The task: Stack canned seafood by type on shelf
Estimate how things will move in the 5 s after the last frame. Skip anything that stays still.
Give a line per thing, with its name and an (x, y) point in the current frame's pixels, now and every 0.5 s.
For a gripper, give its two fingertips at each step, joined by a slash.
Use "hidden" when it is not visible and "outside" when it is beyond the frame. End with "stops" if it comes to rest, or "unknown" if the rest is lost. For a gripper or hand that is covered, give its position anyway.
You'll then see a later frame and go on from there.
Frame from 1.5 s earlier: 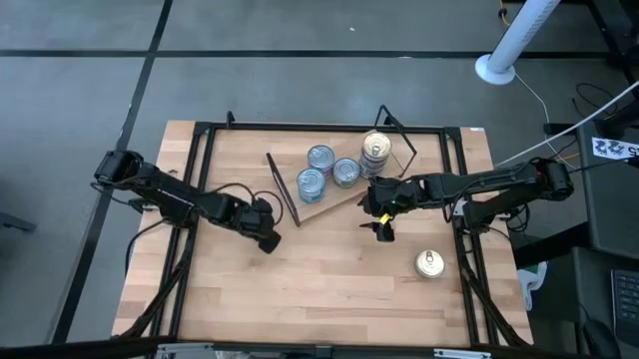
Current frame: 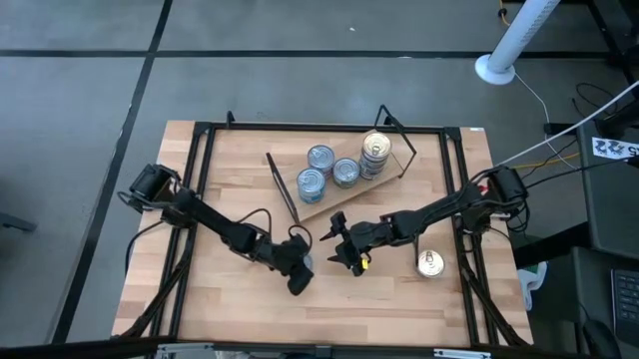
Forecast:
blue-label silver can: (301, 262) hidden (301, 264) (300, 264) (299, 264) (300, 264) (304, 263) (301, 259) (306, 258) (316, 254) (325, 250)
robot's left gripper: (312, 276)/(312, 276) (308, 295)/(308, 295) (299, 283)/(295, 294) (295, 273)/(292, 282) (291, 269)/(288, 277) (292, 269)/(287, 276) (295, 271)/(294, 273) (295, 272)/(295, 272) (303, 272)/(303, 272) (315, 266)/(315, 266) (326, 260)/(326, 260)
robot's right gripper: (328, 258)/(320, 240) (328, 258)/(320, 240) (328, 258)/(320, 240) (328, 258)/(320, 240) (328, 258)/(320, 240) (329, 258)/(321, 240) (329, 258)/(321, 240) (329, 258)/(321, 240) (328, 253)/(321, 235) (334, 252)/(327, 234) (342, 251)/(333, 233)

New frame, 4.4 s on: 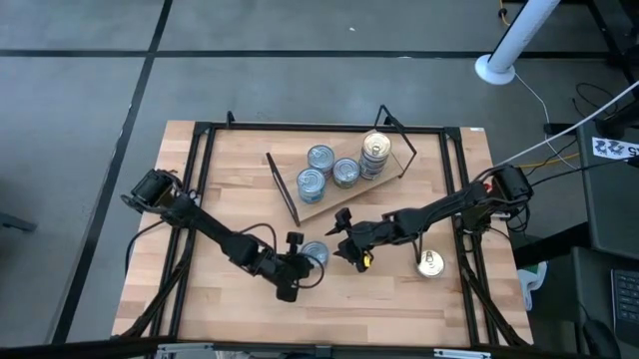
blue-label silver can: (315, 255) (323, 251) (332, 246) (334, 241) (338, 239) (341, 240) (344, 240) (342, 231) (326, 205) (313, 185) (315, 177)
robot's left gripper: (313, 267)/(313, 267) (324, 261)/(324, 261) (331, 258)/(331, 258) (333, 252)/(333, 252) (337, 250)/(337, 250) (341, 250)/(341, 250) (343, 249)/(343, 250) (348, 239)/(347, 250) (327, 201)/(329, 210) (318, 186)/(320, 193) (314, 174)/(315, 180)
robot's right gripper: (333, 253)/(325, 235) (340, 252)/(332, 234) (351, 245)/(342, 227) (353, 251)/(346, 234) (352, 251)/(345, 234) (351, 247)/(345, 230) (350, 245)/(347, 238) (348, 236)/(345, 229) (332, 211)/(331, 204) (320, 193)/(318, 185) (317, 182)/(316, 174)

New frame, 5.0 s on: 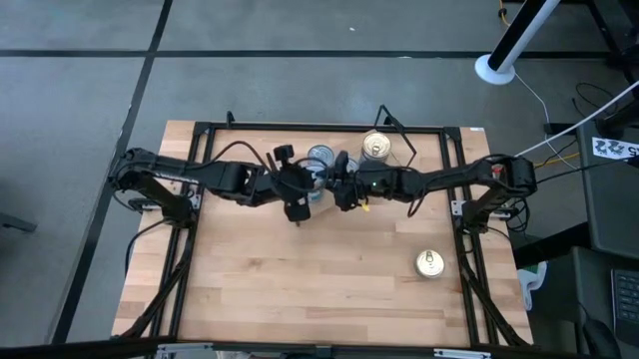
robot's left gripper: (314, 174)/(315, 180) (314, 170)/(315, 174) (314, 170)/(315, 174) (314, 170)/(315, 174) (314, 170)/(315, 174) (316, 174)/(317, 179) (323, 192)/(323, 196) (327, 193)/(328, 197) (327, 190)/(327, 194) (326, 187)/(326, 191) (324, 185)/(325, 189)

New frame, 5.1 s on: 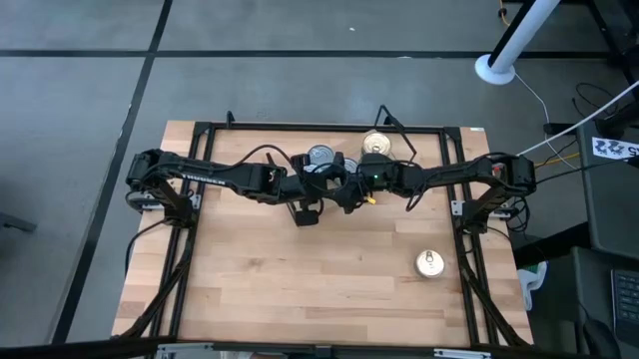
gold-lidded can: (429, 264) (429, 264) (429, 264) (429, 264) (429, 264) hidden hidden hidden (429, 263) (427, 257) (413, 255)
robot's left gripper: (323, 185)/(324, 189) (320, 188)/(321, 192) (312, 188)/(313, 192) (309, 201)/(310, 205) (315, 214)/(316, 218) (318, 218)/(319, 222) stops
robot's right gripper: (316, 193)/(312, 178) (315, 188)/(313, 173) (332, 193)/(331, 181) (357, 217)/(360, 202) (396, 292)/(391, 273) (409, 279)/(414, 262) (413, 276)/(422, 261) (412, 274)/(421, 259) (417, 267)/(422, 260) (419, 261)/(419, 260) (411, 263)/(411, 263)

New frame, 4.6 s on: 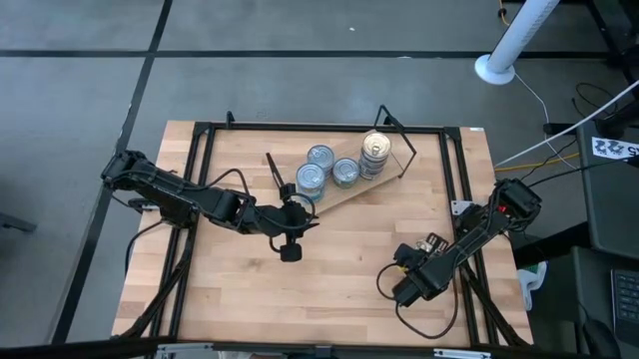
gold-lidded can: (426, 256) (410, 254) (393, 252) hidden hidden hidden (354, 250) (354, 251) (351, 252) (348, 253) (346, 253)
robot's left gripper: (319, 219)/(319, 223) (319, 219)/(319, 223) (319, 219)/(319, 224) (319, 221)/(319, 226) (333, 252)/(332, 256) (349, 251)/(344, 266) (359, 248)/(354, 264) (361, 247)/(356, 263) (359, 248)/(354, 263) stops
robot's right gripper: (419, 260)/(419, 260) (408, 263)/(408, 263) (390, 260)/(390, 260) (386, 260)/(386, 260) (383, 254)/(383, 254) (377, 257)/(377, 257) (369, 255)/(369, 255) (365, 253)/(365, 253) (363, 253)/(363, 253) (357, 256)/(357, 256) (356, 259)/(356, 259)

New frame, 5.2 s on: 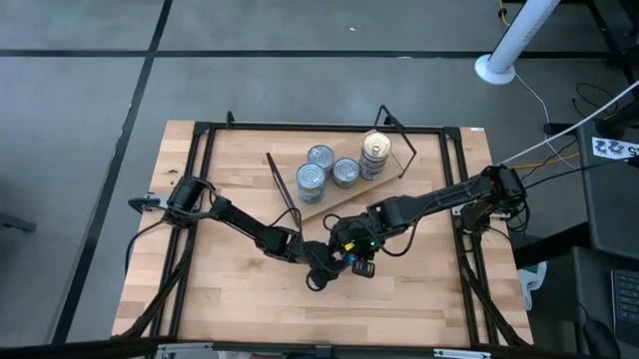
gold-lidded can: (345, 253) (345, 253) (360, 229) (375, 205) (385, 178) (377, 145) stops
robot's left gripper: (356, 252)/(351, 262) (356, 254)/(351, 264) (360, 256)/(355, 267) (378, 239)/(375, 250) (387, 182)/(385, 192) (380, 149)/(379, 160) stops
robot's right gripper: (356, 259)/(356, 259) (356, 261)/(357, 260) (366, 255)/(367, 246) (392, 201)/(394, 191) (406, 174)/(410, 163) (406, 161)/(411, 152) (379, 158)/(382, 148) (370, 155)/(373, 146) stops

